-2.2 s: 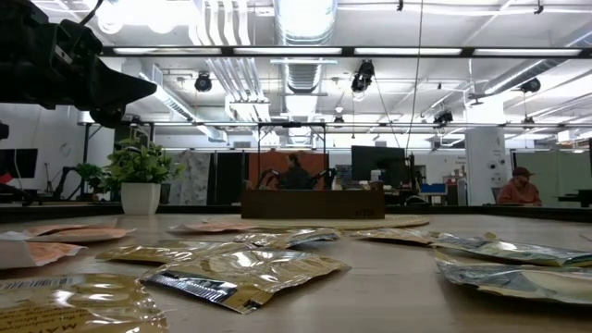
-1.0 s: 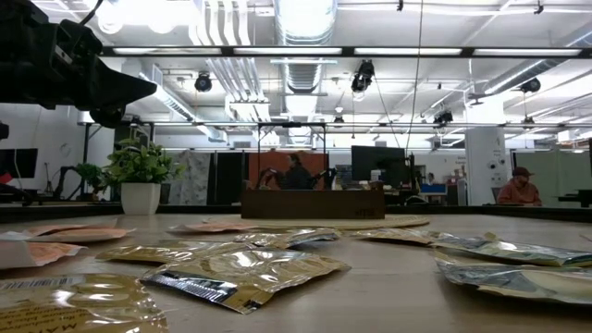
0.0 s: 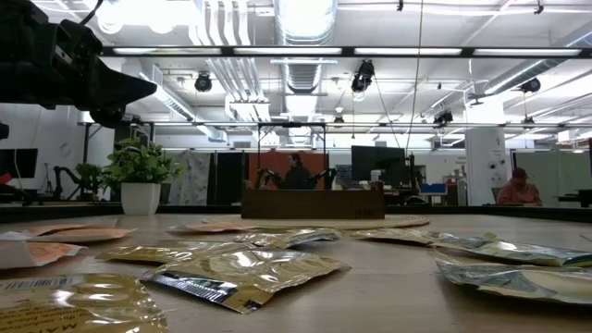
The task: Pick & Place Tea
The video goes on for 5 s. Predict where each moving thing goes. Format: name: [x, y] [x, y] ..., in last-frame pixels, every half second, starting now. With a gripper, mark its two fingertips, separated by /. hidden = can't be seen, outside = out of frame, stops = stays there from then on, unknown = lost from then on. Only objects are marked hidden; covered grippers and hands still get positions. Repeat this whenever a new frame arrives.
yellow-green tea packet: hidden hidden hidden hidden hidden hidden [585, 225] [508, 158] [431, 116] [387, 118] [358, 136]
robot's right gripper: outside outside outside outside outside outside outside [505, 158]/[505, 158] [378, 43]/[378, 43] [362, 84]/[362, 84] [353, 131]/[353, 131]

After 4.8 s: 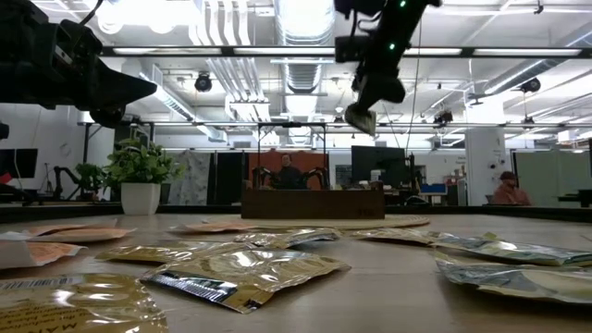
yellow-green tea packet: [361, 120] [354, 159] [353, 174] [355, 179] [356, 185] [360, 193] [363, 198] stops
robot's right gripper: [358, 114]/[358, 114] [352, 148]/[352, 148] [351, 164]/[351, 164] [354, 170]/[354, 170] [352, 175]/[352, 174] [354, 177]/[353, 171] [363, 174]/[360, 167] [376, 119]/[373, 114] [372, 129]/[367, 126] [378, 135]/[374, 134] [419, 112]/[412, 112]

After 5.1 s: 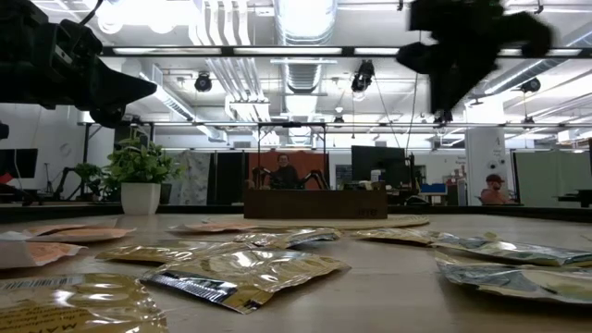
yellow-green tea packet: hidden hidden hidden hidden hidden hidden hidden hidden hidden [379, 103] [357, 138]
robot's right gripper: [447, 114]/[437, 114] outside/[587, 117] outside outside outside outside outside outside [467, 111]/[467, 111] [377, 99]/[377, 99] [361, 135]/[361, 135]

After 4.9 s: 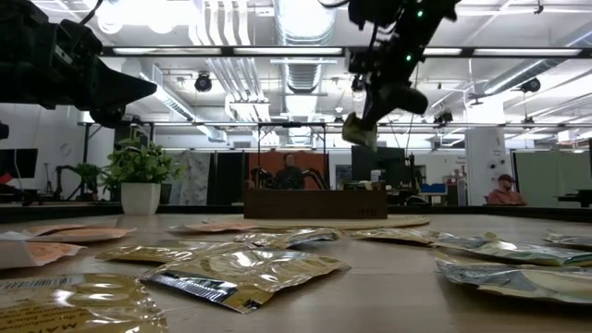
yellow-green tea packet: [360, 132] [344, 159] [354, 166] [355, 170] [355, 174] [358, 181] [359, 187] stops
robot's right gripper: [363, 128]/[363, 128] [349, 152]/[349, 152] [359, 157]/[359, 157] [358, 164]/[358, 164] [359, 166]/[359, 166] [368, 173]/[366, 171] [370, 170]/[366, 163] [365, 129]/[363, 122] [384, 122]/[380, 118] [414, 141]/[405, 138] [480, 150]/[464, 150]

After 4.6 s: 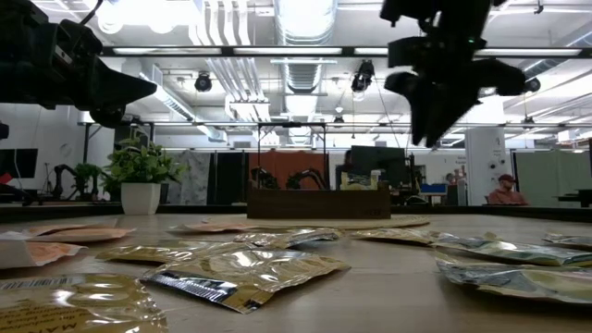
robot's right gripper: [429, 147]/[418, 145] [483, 148]/[466, 148] [418, 119]/[410, 119] [369, 147]/[369, 147] [357, 176]/[357, 176] [353, 192]/[353, 192] [355, 202]/[355, 202] [351, 199]/[350, 199] [351, 188]/[351, 188] [356, 171]/[356, 171] [359, 160]/[359, 160]

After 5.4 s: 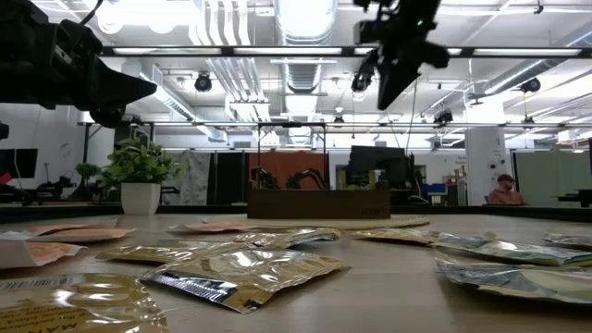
yellow-green tea packet: [575, 240] [575, 240] [575, 240] [575, 240] [575, 240] [575, 240] [575, 240] [575, 241] [574, 241] [526, 215] [416, 154]
robot's right gripper: [382, 110]/[382, 110] [454, 116]/[454, 116] [527, 101]/[527, 101] [574, 51]/[553, 58] outside/[574, 107] outside/[547, 197] [590, 229]/[531, 224] [590, 245]/[530, 238] [576, 244]/[573, 244] [518, 205]/[517, 205] [403, 134]/[403, 134]

